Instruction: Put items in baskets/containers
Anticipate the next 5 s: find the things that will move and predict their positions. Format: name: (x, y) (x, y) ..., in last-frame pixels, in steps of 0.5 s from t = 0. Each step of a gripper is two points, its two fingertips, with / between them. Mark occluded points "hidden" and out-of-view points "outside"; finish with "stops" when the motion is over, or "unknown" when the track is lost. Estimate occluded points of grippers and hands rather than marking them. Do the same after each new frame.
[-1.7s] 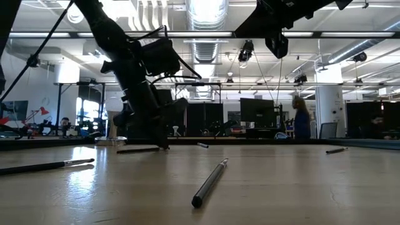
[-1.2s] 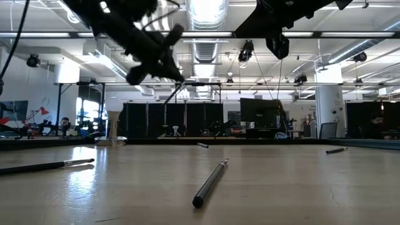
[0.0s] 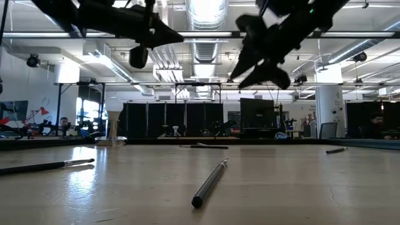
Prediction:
slim black makeup brush: (204, 147) (205, 147) (200, 100) (195, 52) (190, 5) hidden hidden hidden hidden hidden hidden
robot's left gripper: (182, 38)/(182, 37) (158, 44)/(158, 44) (153, 57)/(153, 56) (152, 57)/(154, 49) (156, 11)/(155, 2) outside outside outside outside stops
robot's right gripper: (231, 79)/(237, 87) (220, 133)/(226, 135) (221, 149)/(221, 149) (215, 115)/(215, 115) (197, 9)/(197, 10) outside outside outside outside outside outside

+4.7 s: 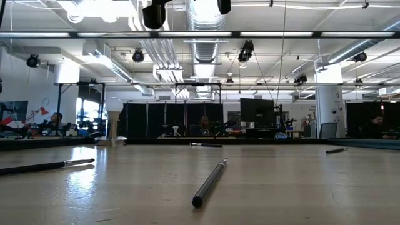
robot's left gripper: outside outside outside (193, 7)/outside (191, 15)/(193, 5) (191, 16)/(193, 6) (191, 17)/(193, 7) (186, 31)/(189, 22) (168, 66)/(168, 65) (123, 101)/(123, 101) (82, 131)/(89, 128)
robot's right gripper: outside outside outside outside outside outside outside outside (316, 43)/(316, 44) (300, 72)/(301, 72) (289, 68)/(289, 68)

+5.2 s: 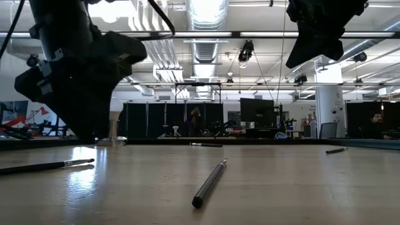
long black makeup brush: (44, 166) (41, 166) (59, 136) (132, 66) (215, 9) (232, 2) (232, 3) hidden hidden hidden hidden
robot's left gripper: (89, 140)/(101, 137) (81, 164)/(96, 163) (87, 149)/(87, 149) (173, 33)/(173, 33) outside outside outside outside (220, 6)/outside (219, 14)/(221, 7) (218, 18)/(220, 11)
robot's right gripper: (288, 67)/(288, 67) (288, 67)/(288, 67) (287, 67)/(288, 67) (287, 65)/(287, 65) outside outside outside outside outside outside outside

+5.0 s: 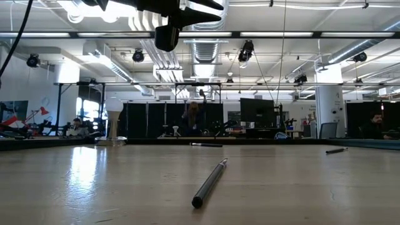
small black makeup brush: (337, 151) (337, 151) (337, 151) (337, 151) (337, 151) (337, 151) (340, 151) (345, 151) (315, 132) (271, 82) (246, 39)
robot's left gripper: (218, 18)/(220, 11) (217, 21)/(220, 14) (213, 35)/(216, 29) (196, 58)/(196, 58) (161, 53)/(161, 53) (148, 52)/(148, 52) (148, 55)/(148, 55) (148, 58)/(148, 58) (148, 58)/(148, 58) (151, 53)/(151, 48) (174, 25)/(175, 13)
robot's right gripper: outside outside outside (318, 45)/(318, 45) (308, 103)/(317, 106) (334, 134)/(348, 133) (335, 150)/(347, 152) (339, 152)/(341, 152) (306, 134)/(308, 135) (261, 78)/(262, 79) (233, 12)/(233, 13)

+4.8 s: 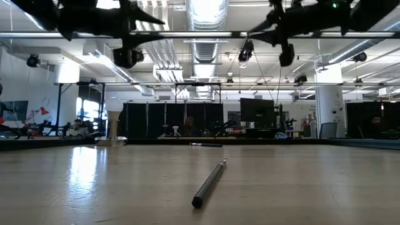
robot's left gripper: (162, 37)/(163, 25) (188, 12)/outside outside outside (192, 7)/(192, 7) (192, 7)/(192, 7) (191, 15)/(191, 4) (190, 21)/(191, 9) (188, 28)/(190, 17) (185, 39)/(188, 28) (185, 42)/(187, 32)
robot's right gripper: (247, 34)/(247, 35) outside outside outside outside/(205, 1) outside outside outside outside outside outside

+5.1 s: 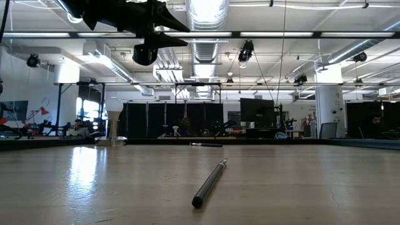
black brush with silver ferrule: (206, 145) (206, 145) (206, 145) (206, 145) (206, 145) (207, 145) (206, 135) (196, 99) hidden hidden hidden
robot's left gripper: (185, 42)/(187, 32) (185, 43)/(187, 32) (176, 64)/(176, 64) (151, 55)/(151, 55) (143, 58)/(143, 58) (142, 61)/(142, 61) (141, 66)/(141, 66) (145, 46)/(147, 38) (152, 17)/(151, 7) (171, 5)/outside outside
robot's right gripper: outside outside outside (230, 47)/(230, 47) (220, 116)/(223, 118) (217, 143)/(223, 144) (222, 144)/(222, 144) (196, 79)/(196, 79) (181, 15)/(181, 15) (176, 1)/(177, 2) outside

